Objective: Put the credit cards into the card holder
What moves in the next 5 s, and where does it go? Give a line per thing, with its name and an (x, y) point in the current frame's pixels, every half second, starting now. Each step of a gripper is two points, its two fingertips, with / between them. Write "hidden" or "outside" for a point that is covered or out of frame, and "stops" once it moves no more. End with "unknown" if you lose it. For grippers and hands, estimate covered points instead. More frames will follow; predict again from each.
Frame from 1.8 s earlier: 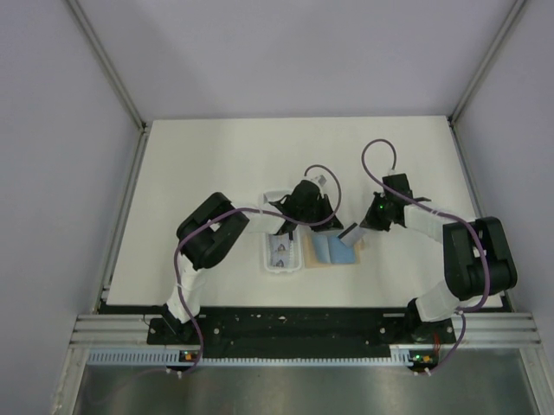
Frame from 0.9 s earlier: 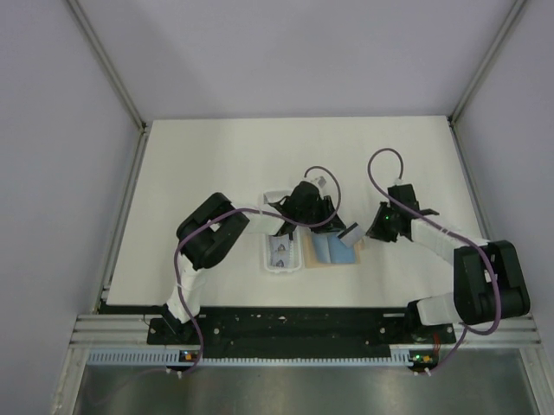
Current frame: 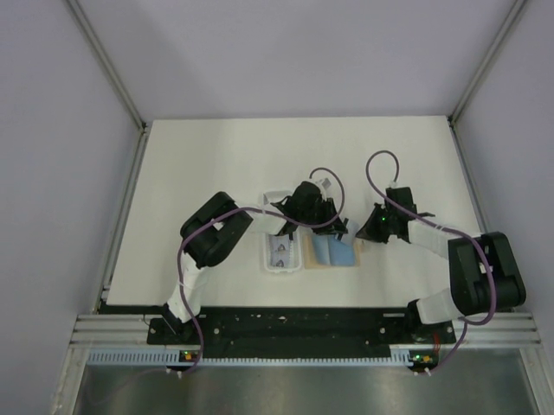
grey card with black stripe: (349, 231) (346, 224) (339, 220) (326, 229) (336, 230) (347, 230) (348, 229) (366, 216) (372, 230) (370, 231) (364, 225)
white plastic tray: (282, 232) (282, 232) (282, 232) (282, 232) (282, 232) (282, 232) (282, 232) (282, 232) (282, 232) (277, 231) (269, 231)
silver printed card: (280, 251) (280, 251) (280, 251) (280, 251) (280, 251) (280, 251) (280, 251) (280, 251) (280, 251) (273, 251) (262, 252)
robot's left gripper: (343, 232)/(347, 231) (346, 230)/(346, 230) (337, 215)/(337, 215) (324, 230)/(324, 230) (339, 235)/(339, 235) (344, 229)/(344, 229) (344, 228)/(345, 228) (325, 228)/(333, 228) (317, 243)/(317, 243) (300, 251)/(300, 251) (275, 241)/(275, 241)
robot's right gripper: (358, 235)/(358, 235) (363, 231)/(365, 232) (359, 214)/(373, 219) (348, 229)/(354, 228) (349, 230)/(350, 231) (347, 232)/(348, 232) (348, 231)/(348, 231) (367, 218)/(367, 218) (375, 232)/(375, 232) (373, 238)/(373, 238) (364, 227)/(364, 227)

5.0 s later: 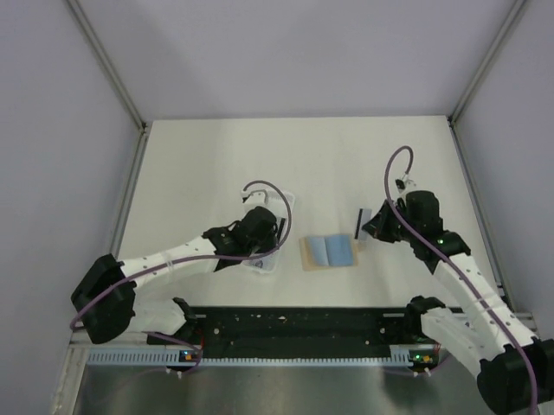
grey card with black stripe: (364, 225) (361, 233) (360, 241) (358, 247) (355, 247) (354, 247) (352, 248) (352, 246) (341, 241) (333, 246) (333, 252)
tan and blue card holder: (330, 252) (330, 252) (330, 252) (330, 252) (326, 252) (325, 252) (321, 253) stops
robot's left gripper: (275, 240)/(275, 240) (306, 224)/(306, 224) (327, 235)/(327, 235) (336, 246)/(336, 246) (344, 250)/(344, 250) (336, 253)/(336, 253) (322, 256)/(322, 256) (315, 257)/(315, 257) stops
robot's right gripper: (363, 227)/(363, 227) (358, 233)/(358, 233) (360, 241)/(360, 241) (358, 248)/(358, 248) (355, 248)/(355, 248) (354, 248)/(354, 248) (352, 249)/(352, 249) (354, 247)/(354, 247) (341, 245)/(341, 245) (331, 247)/(331, 247) (333, 253)/(333, 253)

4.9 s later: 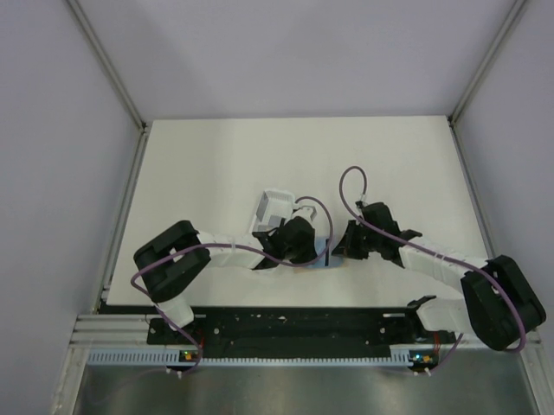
grey card with black stripe: (333, 252) (333, 252) (333, 252) (338, 251) (340, 237) (330, 249) (334, 250) (328, 247) (325, 250) stops
robot's left gripper: (315, 258)/(315, 258) (295, 261)/(295, 261) (290, 246)/(290, 246) (305, 255)/(305, 255) (304, 258)/(304, 258) stops
robot's right gripper: (333, 253)/(333, 253) (334, 253)/(334, 253) (335, 253)/(335, 253) (339, 252)/(339, 252) (339, 239)/(339, 239) (324, 250)/(324, 250) (343, 247)/(343, 247) (325, 247)/(325, 247) (322, 250)/(322, 250) stops

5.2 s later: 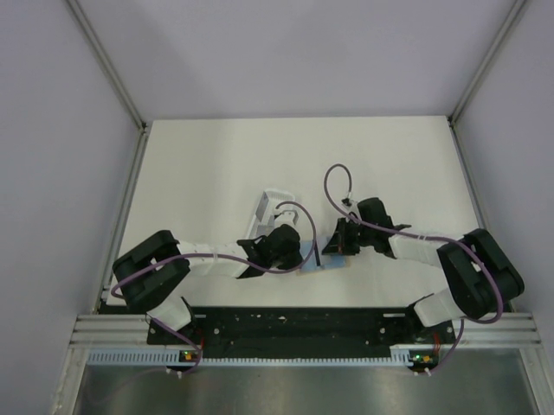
grey card with black stripe: (325, 251) (323, 252) (322, 255) (320, 256) (317, 258) (314, 259) (314, 259) (314, 259) (313, 259) (308, 260) (304, 261)
robot's left gripper: (301, 260)/(301, 260) (301, 261)/(301, 261) (301, 261)/(301, 261) (300, 261)/(300, 261) (297, 262)/(297, 262) (292, 264)/(292, 264) (291, 263)/(291, 263) (282, 267)/(282, 267) (284, 267)/(284, 267) stops
robot's right gripper: (322, 252)/(322, 252) (319, 255)/(319, 255) (322, 259)/(322, 259) (319, 259)/(321, 260) (328, 258)/(335, 259) (334, 257)/(334, 257) (329, 259)/(329, 259) (328, 258)/(328, 258) (323, 258)/(323, 258) (317, 258)/(317, 258) (310, 260)/(310, 260)

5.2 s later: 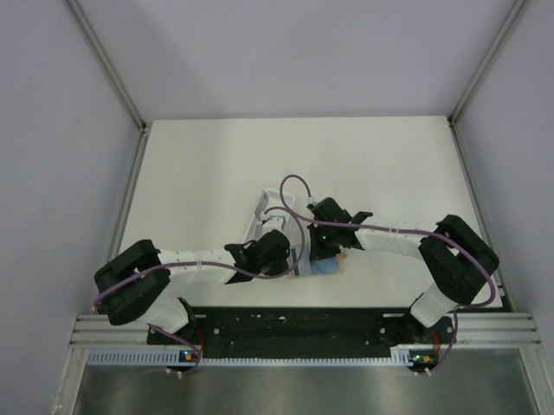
silver printed card: (261, 206) (261, 206) (261, 206) (261, 206) (261, 206) (261, 206) (261, 206) (261, 206) (259, 211) (269, 214) (272, 214)
silver printed card: hidden hidden hidden hidden (260, 251) (260, 251) (260, 251) (260, 250) (257, 249) (269, 252) (272, 252)
robot's left gripper: (287, 267)/(287, 267) (287, 267)/(287, 267) (286, 264)/(286, 264) (266, 240)/(267, 240) (233, 232)/(235, 231) (235, 235)/(237, 234) (236, 234)/(237, 234) (237, 235)/(238, 235) (237, 235)/(238, 235) (237, 235)/(237, 235) (239, 232)/(241, 231)
robot's right gripper: (310, 260)/(310, 260) (331, 252)/(332, 252) (319, 249)/(320, 249) (322, 250)/(330, 248) (268, 213)/(276, 211) (249, 200)/(263, 199) (254, 202)/(265, 202) (260, 201)/(261, 201) (262, 205)/(262, 205) (268, 209)/(268, 209) (277, 206)/(277, 206)

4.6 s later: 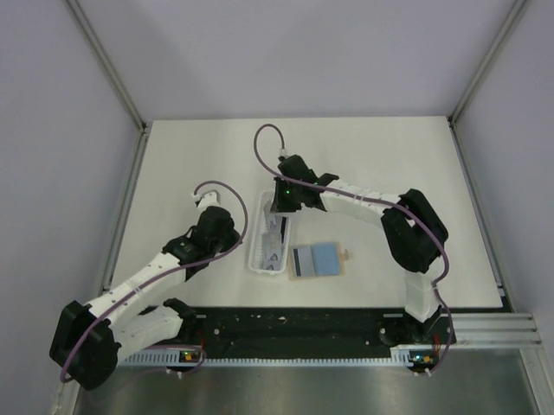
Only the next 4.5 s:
robot's left gripper: (237, 235)/(237, 235) (241, 230)/(246, 228) (250, 217)/(260, 215) (257, 212)/(267, 210) (267, 209)/(267, 209) (267, 209)/(267, 209) (266, 210)/(267, 209) (265, 210)/(266, 210) (262, 210)/(264, 209) (260, 209)/(262, 209)

